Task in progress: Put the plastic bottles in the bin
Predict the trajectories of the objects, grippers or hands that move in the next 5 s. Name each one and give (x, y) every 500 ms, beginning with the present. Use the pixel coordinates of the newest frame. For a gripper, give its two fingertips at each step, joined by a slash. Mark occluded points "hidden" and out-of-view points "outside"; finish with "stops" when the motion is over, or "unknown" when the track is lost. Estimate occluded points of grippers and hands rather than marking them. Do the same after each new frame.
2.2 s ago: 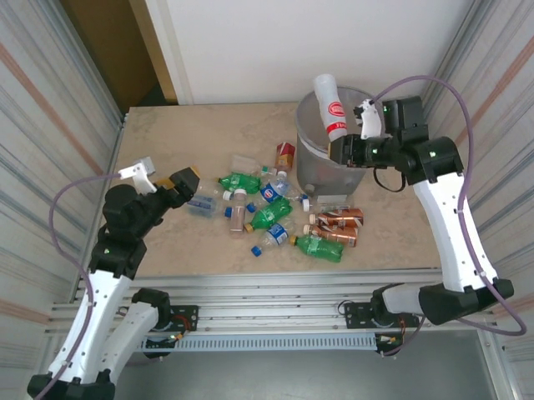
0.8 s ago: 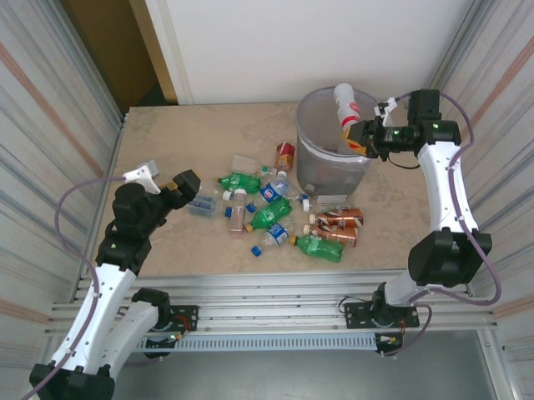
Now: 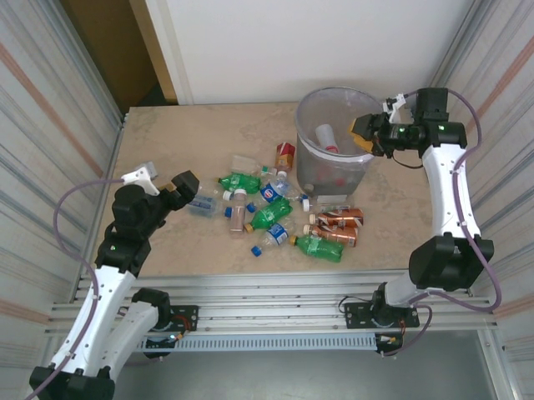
green bottle with yellow cap: (319, 248) (319, 248) (319, 248) (319, 248) (319, 248) (319, 248) (318, 252) (316, 254) (313, 239) (319, 190) (347, 121)
robot's left gripper: (172, 184)/(194, 174) (173, 191)/(196, 179) (176, 210)/(198, 193) (176, 211)/(198, 194) (176, 210)/(197, 193) (173, 211)/(194, 194) (172, 212)/(192, 194) (170, 212)/(191, 194) (170, 212)/(190, 193) (168, 211)/(188, 192) (186, 205)/(208, 194)
robot's right gripper: (349, 130)/(355, 139) (340, 126)/(353, 130) (309, 141)/(328, 135) (301, 216)/(323, 203) (305, 238)/(328, 229) (303, 247)/(325, 237) (305, 253)/(327, 244) (302, 258)/(321, 249) (301, 249)/(317, 241) (301, 191)/(320, 185) (342, 104)/(363, 104)

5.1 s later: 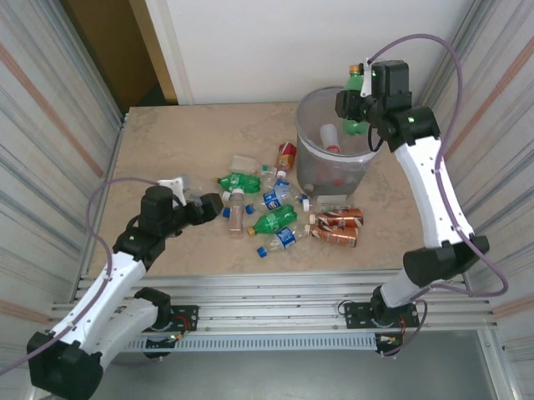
green bottle with yellow cap: (355, 102) (351, 117) (350, 137) (352, 145) stops
robot's left gripper: (197, 204)/(220, 199) (204, 204)/(229, 205) (200, 203)/(225, 203) (196, 204)/(222, 203) (192, 205)/(219, 203) (188, 205)/(216, 204) (184, 206)/(212, 204) (182, 210)/(210, 207) (184, 209)/(211, 206) (184, 211)/(211, 207) (184, 213)/(211, 209)
robot's right gripper: (344, 100)/(365, 100) (340, 118)/(358, 117) (339, 121)/(358, 119) (338, 130)/(347, 129) (341, 138)/(350, 137) (333, 130)/(346, 129) (324, 116)/(344, 112) (330, 167)/(354, 161) (308, 231)/(334, 234) (281, 237)/(308, 246) (272, 236)/(299, 245)

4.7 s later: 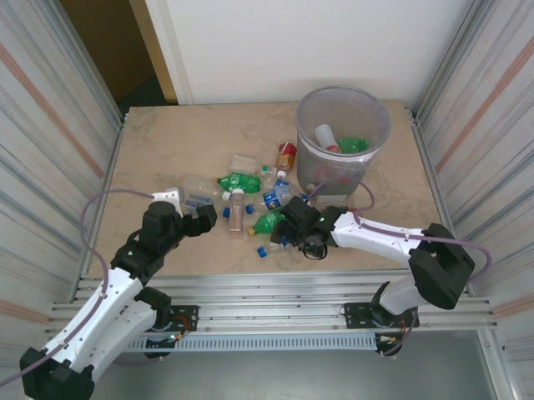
clear Pepsi bottle with blue cap: (283, 239) (284, 241) (286, 242) (290, 241) (292, 240) (299, 237) (303, 234) (297, 220) (293, 205) (307, 141) (346, 100)
robot's left gripper: (184, 212)/(211, 208) (184, 214)/(211, 210) (186, 216)/(212, 211) (186, 217)/(212, 212) (185, 216)/(211, 211) (185, 216)/(211, 211) (185, 216)/(211, 211) (185, 216)/(211, 211) (183, 211)/(210, 206) (190, 207)/(216, 204) (193, 204)/(218, 203)
robot's right gripper: (278, 238)/(306, 247) (272, 236)/(299, 245) (272, 237)/(299, 246) (278, 240)/(297, 246) (281, 240)/(297, 245) (290, 236)/(306, 240) (295, 235)/(310, 238) (293, 230)/(309, 232) (278, 205)/(295, 204) (304, 142)/(322, 142) (337, 104)/(354, 106)

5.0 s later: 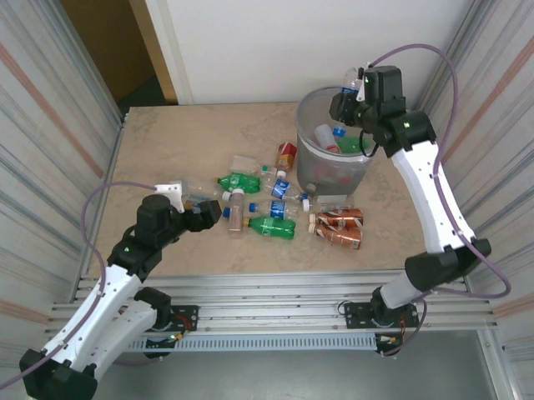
clear Pepsi bottle with blue cap: (346, 99) (338, 116) (331, 134) (325, 147) stops
robot's left gripper: (193, 204)/(218, 203) (198, 204)/(222, 204) (201, 207)/(224, 205) (204, 207)/(227, 205) (204, 209)/(227, 206) (190, 223)/(211, 211) (186, 231)/(207, 217) stops
robot's right gripper: (338, 104)/(355, 107) (327, 115)/(342, 116) (323, 123)/(342, 124) (319, 120)/(336, 122) (310, 118)/(329, 119) (266, 146)/(288, 144) (242, 197)/(261, 194) (258, 225)/(281, 215) (257, 225)/(278, 214) (256, 233)/(276, 221) (257, 233)/(274, 223)

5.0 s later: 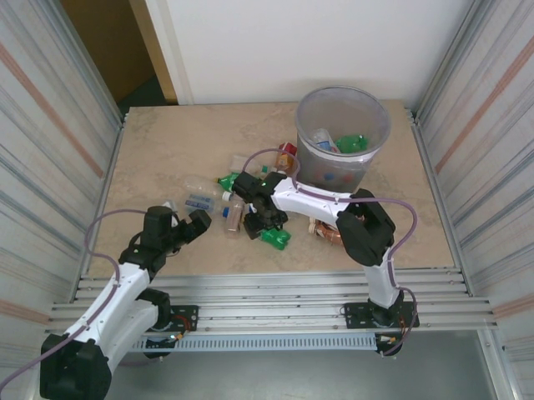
green bottle with yellow cap: (268, 232) (265, 233) (266, 233) (261, 212) (261, 181) (307, 127) (356, 104) (344, 113) (338, 131) (340, 138) (341, 140)
robot's right gripper: (256, 233)/(273, 223) (255, 239)/(274, 228) (257, 241)/(272, 232) (256, 236)/(270, 227) (248, 188)/(265, 181) (306, 121)/(326, 121) (344, 106)/(364, 109) (333, 120)/(351, 120) (326, 131)/(348, 129) (331, 133)/(353, 131) (331, 127)/(360, 125)

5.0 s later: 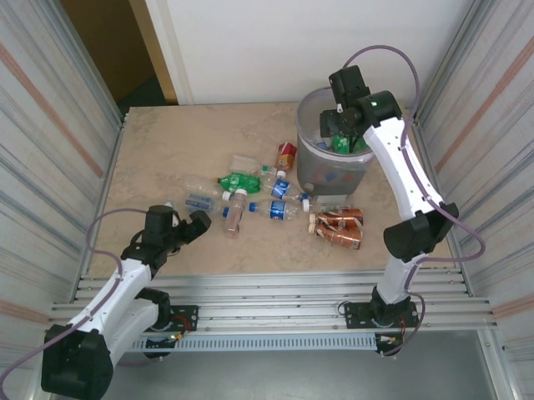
clear water bottle with pale blue label: (204, 205) (204, 205) (204, 205) (204, 205) (202, 206) (195, 214) (191, 217) (186, 207) (214, 194) (228, 184) (235, 180)
robot's left gripper: (186, 233)/(207, 219) (185, 224)/(206, 210) (183, 215)/(204, 198) (187, 214)/(208, 197) (189, 215)/(210, 198) (185, 219)/(203, 204) (184, 219)/(197, 209) (179, 204)/(191, 197) (210, 183)/(222, 185) (231, 176)/(242, 184) (235, 166)/(246, 175)
robot's right gripper: (331, 127)/(358, 125) (336, 134)/(369, 135) (338, 141)/(373, 143) (339, 144)/(373, 148) (340, 146)/(373, 150) (339, 146)/(373, 150) (338, 145)/(372, 150) (336, 144)/(370, 148) (310, 139)/(342, 141) (266, 146)/(294, 140) (237, 164)/(260, 156)

